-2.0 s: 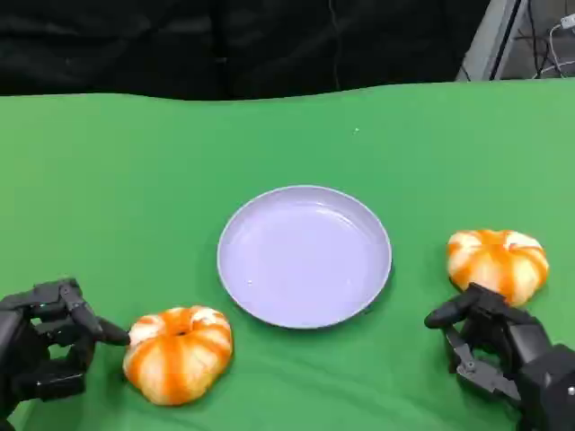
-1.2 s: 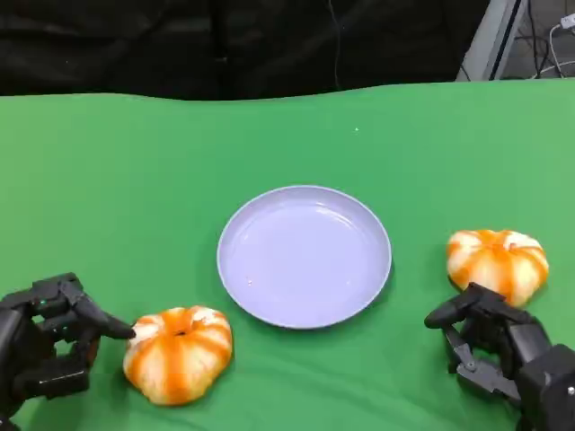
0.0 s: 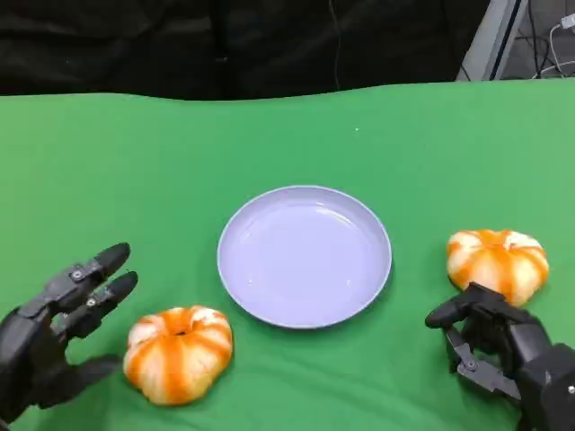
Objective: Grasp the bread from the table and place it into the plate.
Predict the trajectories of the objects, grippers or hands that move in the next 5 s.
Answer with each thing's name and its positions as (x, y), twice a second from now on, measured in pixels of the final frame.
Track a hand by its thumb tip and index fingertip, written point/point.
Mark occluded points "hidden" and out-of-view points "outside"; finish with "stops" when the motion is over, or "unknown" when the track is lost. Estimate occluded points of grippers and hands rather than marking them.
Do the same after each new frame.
orange striped bread: (178, 355) (178, 355) (178, 355) (178, 355) (177, 355) (176, 355) (173, 355) (176, 344) (173, 335) (163, 311) (164, 290)
left robot hand: (120, 361)/(128, 247) (168, 409)/(187, 281) (199, 408)/(223, 305) (208, 398)/(227, 311) (199, 395)/(226, 312) (190, 393)/(224, 314) (182, 389)/(224, 316) (187, 378)/(220, 315) (195, 368)/(212, 315) (188, 336)/(200, 281) (189, 315)/(201, 256)

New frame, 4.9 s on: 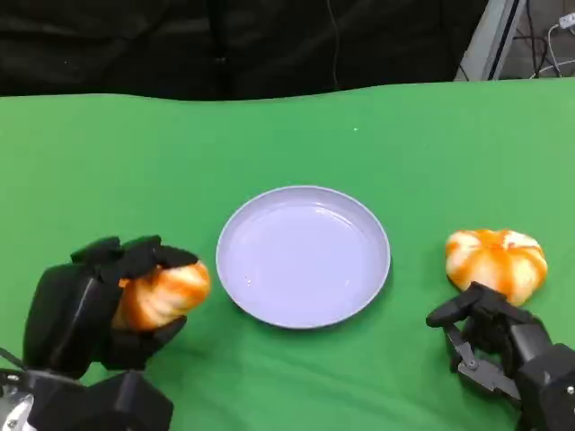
orange striped bread: (160, 293) (178, 277) (226, 256) (271, 260) (292, 269) (300, 268) (297, 260) stops
left robot hand: (185, 319)/(198, 260) (205, 302)/(217, 242) (249, 282)/(264, 225) (288, 291)/(310, 237) (302, 305)/(332, 246) (303, 300)/(342, 243) (298, 287)/(336, 232) (298, 274)/(320, 205) (276, 259)/(292, 180) (220, 276)/(242, 194) (153, 322)/(181, 236)

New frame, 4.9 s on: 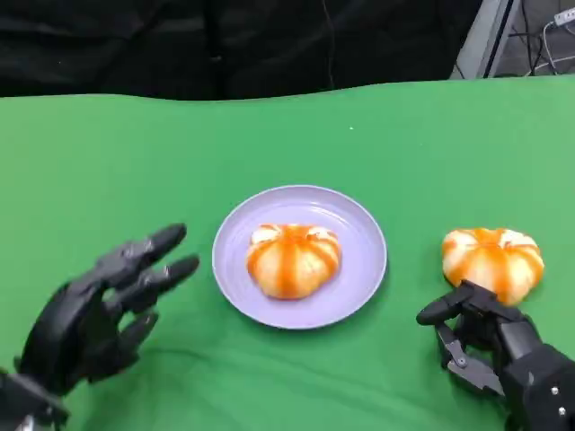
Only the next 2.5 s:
left robot hand: (156, 315)/(185, 228) (137, 350)/(164, 268) (121, 338)/(145, 263) (105, 325)/(126, 259) (92, 338)/(119, 320) (91, 346)/(116, 339)

